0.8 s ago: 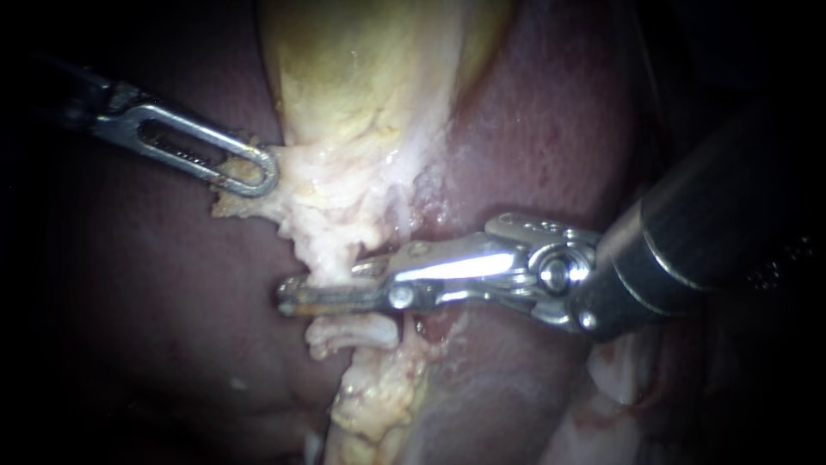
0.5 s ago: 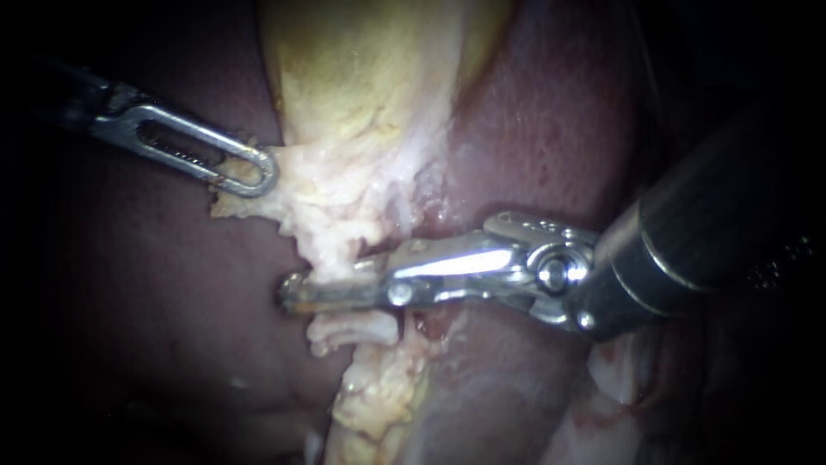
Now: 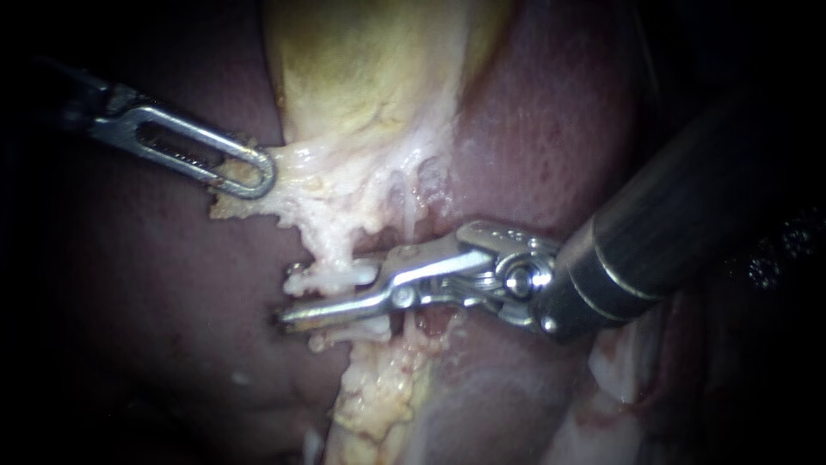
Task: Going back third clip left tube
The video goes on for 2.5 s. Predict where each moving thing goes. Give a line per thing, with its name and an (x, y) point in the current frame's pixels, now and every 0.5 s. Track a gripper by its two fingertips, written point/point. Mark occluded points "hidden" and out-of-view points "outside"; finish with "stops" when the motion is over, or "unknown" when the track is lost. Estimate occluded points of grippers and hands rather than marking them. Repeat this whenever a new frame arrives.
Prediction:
white surgical clip: (332, 275) (343, 256) (345, 261) stops
right gripper: (287, 271)/(277, 320) (319, 238)/(308, 291) (342, 240)/(339, 298) (371, 241)/(374, 305) (423, 237)/(427, 313) (462, 236)/(467, 316)

